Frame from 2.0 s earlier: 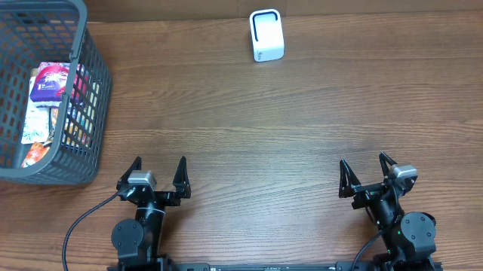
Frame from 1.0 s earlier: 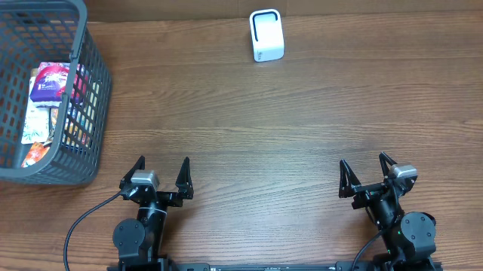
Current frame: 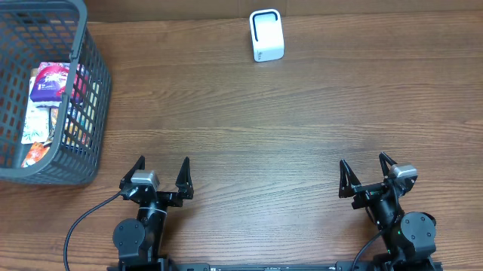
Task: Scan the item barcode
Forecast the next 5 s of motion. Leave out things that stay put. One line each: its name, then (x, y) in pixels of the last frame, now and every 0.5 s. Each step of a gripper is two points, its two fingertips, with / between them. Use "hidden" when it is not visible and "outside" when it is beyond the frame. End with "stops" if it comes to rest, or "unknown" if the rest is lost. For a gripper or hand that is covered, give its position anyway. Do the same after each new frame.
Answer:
robot's left gripper: (145, 157)/(184, 159) (145, 157)/(184, 159) (145, 157)/(184, 159) (145, 157)/(184, 159) (145, 156)/(184, 158) (128, 145)/(172, 145) (117, 117)/(163, 114) (10, 118)/(53, 88) outside (3, 112)/(25, 79) (35, 107)/(59, 79)
robot's right gripper: (341, 161)/(378, 154) (341, 161)/(378, 154) (341, 161)/(378, 154) (341, 161)/(378, 154) (342, 161)/(379, 154) (341, 162)/(377, 156) (353, 156)/(391, 155) (328, 125)/(365, 130) (314, 138)/(347, 145) (313, 137)/(346, 144) (312, 131)/(345, 137)

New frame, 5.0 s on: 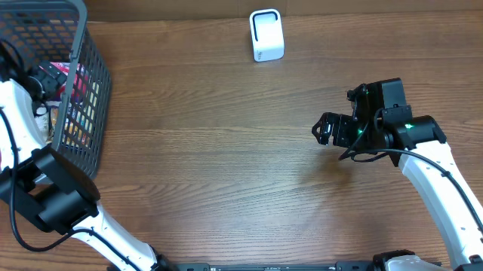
pink and purple packet: (59, 84) (61, 79) (60, 78) (60, 79) (60, 79) (61, 79) (61, 78) (61, 77) (60, 77) (57, 71) (29, 29)
robot's left gripper: (35, 107)/(59, 79) (49, 114)/(68, 86) (62, 101)/(69, 90) (56, 95)/(56, 95) (24, 107)/(41, 75) (42, 110)/(57, 81) (45, 96)/(56, 76) (46, 104)/(60, 76) (55, 85)/(56, 82) (59, 78)/(59, 76) (4, 26)/(5, 25)

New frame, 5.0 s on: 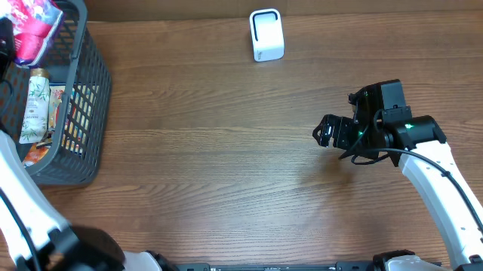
pink and purple packet: (29, 29) (136, 53) (229, 90) (244, 137) stops
yellow snack bag: (66, 117) (66, 117) (66, 117) (66, 117) (66, 117) (66, 117) (66, 117) (66, 117) (66, 117) (66, 114) (53, 96)
robot's left gripper: (4, 26)/(5, 25) (126, 48)/(128, 47) (218, 86)/(220, 86) (236, 130)/(237, 130) (225, 129)/(244, 131) (187, 79)/(228, 80) outside outside/(30, 81) (50, 123)/(83, 111) (71, 121)/(71, 120) (54, 103)/(54, 103)

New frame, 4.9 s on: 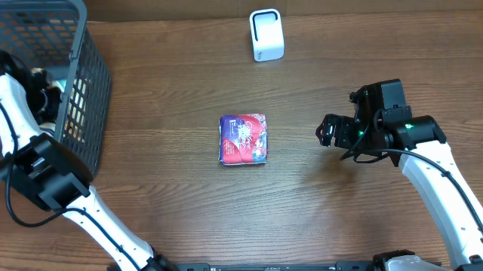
pink and purple packet: (243, 139) (243, 139) (243, 139) (243, 139) (243, 139) (243, 139) (250, 143) (255, 146) stops
yellow snack bag: (63, 110) (11, 42) (141, 37) (201, 67) (209, 78) (211, 97) (213, 106) (213, 110) stops
robot's left gripper: (65, 117)/(66, 116) outside (128, 27)/(128, 27) (202, 69)/(202, 69) (200, 76)/(200, 76) (203, 89)/(204, 89) (206, 113)/(214, 115) (173, 63)/(215, 69) outside outside/(30, 67) outside/(44, 79)

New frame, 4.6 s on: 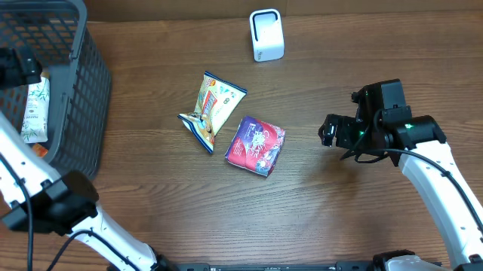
white tube with gold cap: (36, 107) (36, 107) (36, 107) (37, 105) (38, 104) (39, 104) (39, 104) (39, 104) hidden (60, 114) (56, 105)
robot's left gripper: outside/(38, 68) (3, 90)/(47, 83) (17, 97)/(57, 91) (26, 97)/(64, 96) (28, 101)/(60, 101) (21, 101)/(58, 102) (28, 106)/(47, 106) (40, 108)/(45, 108) (47, 43)/(48, 43) outside (71, 110)/(85, 112)
robot's right gripper: (319, 133)/(353, 139) (317, 127)/(351, 133) (317, 125)/(351, 131) (317, 123)/(351, 130) (317, 121)/(350, 130) (317, 122)/(350, 131) (317, 121)/(350, 131) (317, 121)/(350, 131) (317, 123)/(350, 133) (318, 128)/(352, 137) (318, 118)/(352, 128)

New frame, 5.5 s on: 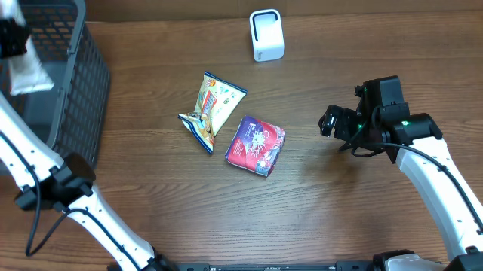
white tube with gold cap: (22, 47) (225, 45) (243, 99) (244, 111) (237, 111) stops
small orange packet: hidden (31, 154) (31, 154) (31, 154) (31, 154) (31, 154) (32, 154) (33, 162) (32, 172) hidden (45, 53)
grey plastic basket: (45, 86) (45, 86) (45, 86) (45, 86) (45, 86) (45, 86) (47, 87) (45, 95) (40, 105) stops
robot's left gripper: (21, 32)/(23, 32) (236, 32)/(237, 32) (248, 80)/(249, 81) (235, 91)/(255, 113) (108, 21)/(159, 15) outside (42, 131)/(81, 132) (11, 181)/(41, 154) (27, 180)/(38, 169) outside (157, 32)/(158, 32)
robot's right gripper: (319, 123)/(352, 133) (319, 124)/(352, 134) (323, 124)/(359, 131) (324, 124)/(359, 131) (324, 128)/(360, 136) (325, 130)/(360, 138) (325, 133)/(361, 141) (324, 126)/(359, 134) (324, 124)/(359, 131) (324, 125)/(359, 133) (314, 128)/(346, 136)

